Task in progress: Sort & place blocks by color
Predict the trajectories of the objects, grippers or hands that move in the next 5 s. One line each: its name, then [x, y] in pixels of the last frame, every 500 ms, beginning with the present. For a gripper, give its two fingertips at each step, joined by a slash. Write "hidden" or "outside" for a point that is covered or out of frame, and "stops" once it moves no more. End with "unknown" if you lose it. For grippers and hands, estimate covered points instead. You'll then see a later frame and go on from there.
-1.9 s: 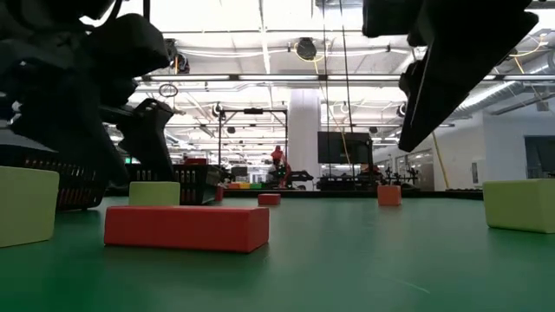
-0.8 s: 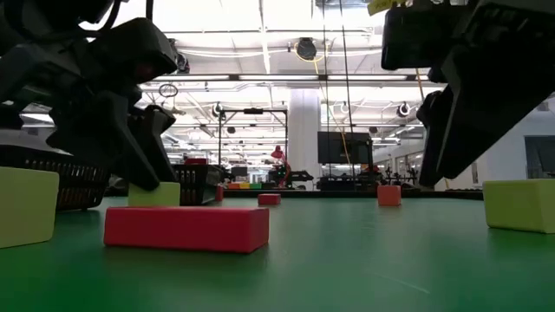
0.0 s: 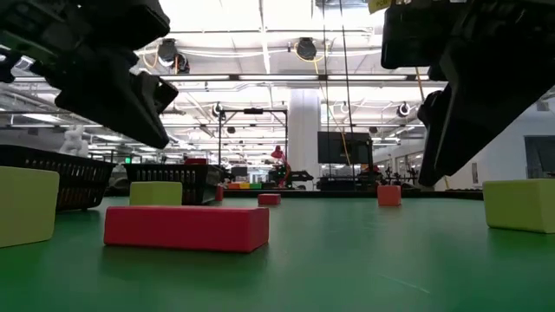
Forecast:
green block: [156, 195] [156, 195] [158, 196] [149, 109] hidden hidden hidden hidden hidden hidden hidden
green block: [23, 206] [23, 206] [23, 206] [23, 206] [23, 206] [23, 206] [23, 206] [23, 206] [23, 206] [23, 206] [16, 194]
robot's left gripper: [162, 143]/[157, 142] [177, 167]/[140, 164] [173, 214]/[148, 219] [161, 129]/[140, 120] outside outside outside [44, 26]/outside [5, 107]/outside [81, 181]/outside [42, 180]/outside
robot's right gripper: [439, 173]/[425, 183] [434, 168]/[420, 181] [433, 167]/[420, 181] [433, 167]/[419, 180] [430, 160]/[415, 176] [422, 151]/[408, 172] [418, 141]/[400, 166] [432, 152]/[410, 172] [454, 160]/[430, 181] [476, 154]/[448, 181] [478, 155]/[448, 181]

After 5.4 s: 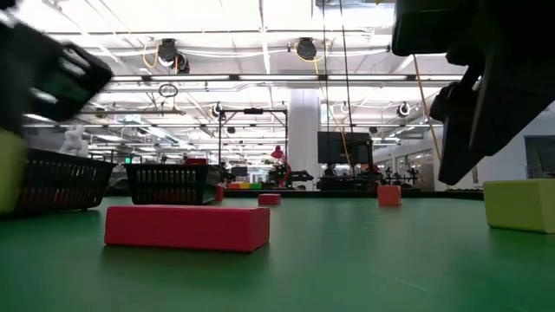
green block: [524, 205] [524, 205] [524, 205] [524, 205] [524, 205] [524, 205] [522, 205] [520, 205] [519, 205] [415, 121] [304, 31]
robot's left gripper: outside outside outside outside outside outside [152, 17]/outside [195, 25]/outside [224, 45]/outside [248, 3]/outside outside
robot's right gripper: [477, 155]/[448, 181] [353, 113]/[359, 144] [309, 64]/[317, 110] [309, 65]/[318, 111] [310, 67]/[318, 111] [406, 123]/[394, 158] [517, 118]/[472, 146] [527, 162]/[463, 166] [532, 191]/[470, 188] [531, 174]/[496, 179] outside/[286, 16]

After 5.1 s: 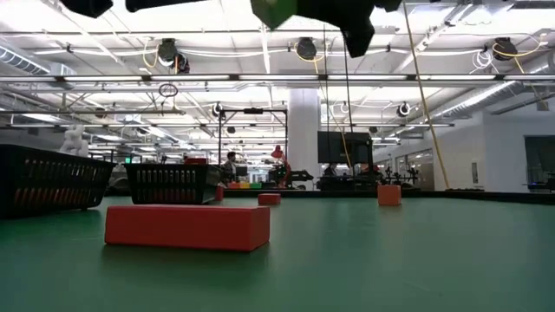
green block: [274, 7] [249, 4] [235, 2] hidden hidden hidden hidden hidden hidden hidden hidden
robot's right gripper: outside/[274, 1] outside outside outside [236, 6]/[240, 50] [235, 7]/[240, 51] [234, 12]/[239, 54] [234, 15]/[240, 56] outside/[237, 42] [245, 23]/[249, 59] [274, 37]/[283, 65]

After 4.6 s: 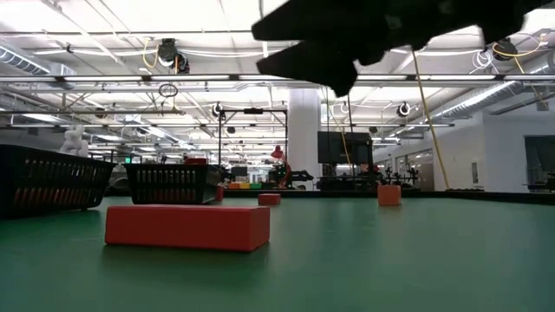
long red block: [186, 228] [186, 228] [186, 228] [186, 228] [186, 228] [186, 228] [186, 228] [189, 230] [188, 204] [182, 161] [171, 120]
robot's left gripper: outside outside outside [247, 21]/outside [231, 18]/outside outside outside outside outside stops
robot's right gripper: [253, 36]/[259, 68] [274, 40]/[284, 67] [275, 42]/[284, 69] [273, 66]/[283, 86] [250, 67]/[264, 88] [245, 135]/[259, 147] [227, 248]/[248, 219] [239, 257]/[252, 231] [248, 254]/[252, 239] [220, 154]/[226, 150] [191, 126]/[198, 126]

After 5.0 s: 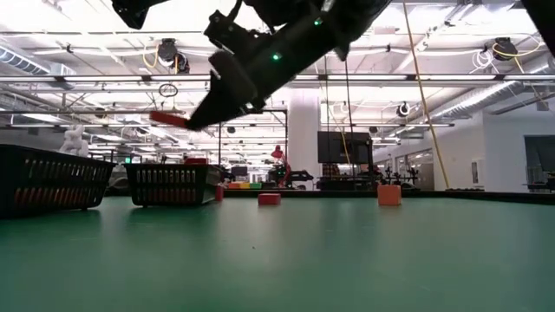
long red block: [171, 120] [173, 118] [179, 170] stops
orange block: [389, 195] [389, 195] [389, 195] [389, 195] [389, 195] [370, 197] [371, 197] [371, 197] [374, 197] [374, 187] [334, 133]
robot's right gripper: [191, 126]/[198, 126] [190, 123]/[198, 125] [228, 134]/[243, 128] [343, 141]/[353, 132] [398, 192]/[398, 179] [382, 194]/[390, 197] [366, 142]/[363, 153] [391, 163]/[356, 158] [388, 188]/[358, 178] [395, 206]/[383, 201] [321, 126]/[319, 129]

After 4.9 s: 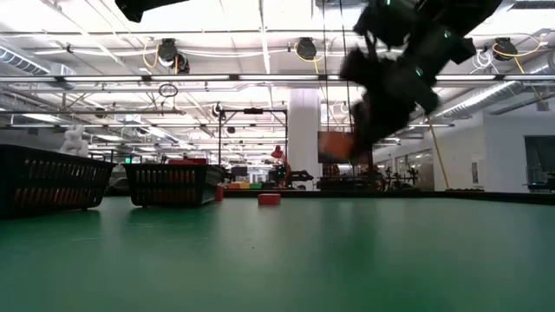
orange block: [339, 146] [313, 84] [286, 22] [281, 9] [281, 8] [281, 9] [281, 12] [281, 15] [260, 14] [173, 40] [93, 81]
robot's left gripper: outside outside outside outside outside outside outside outside outside [220, 20]/[221, 7] [103, 122]/[104, 116]
robot's right gripper: [346, 155]/[342, 155] outside/[273, 7] outside/[265, 10] outside/[264, 6] [265, 0]/[263, 12] outside/[263, 12] [266, 6]/[264, 18] [266, 8]/[264, 20] [268, 18]/[265, 31] [269, 25]/[266, 39] [269, 26]/[266, 40]

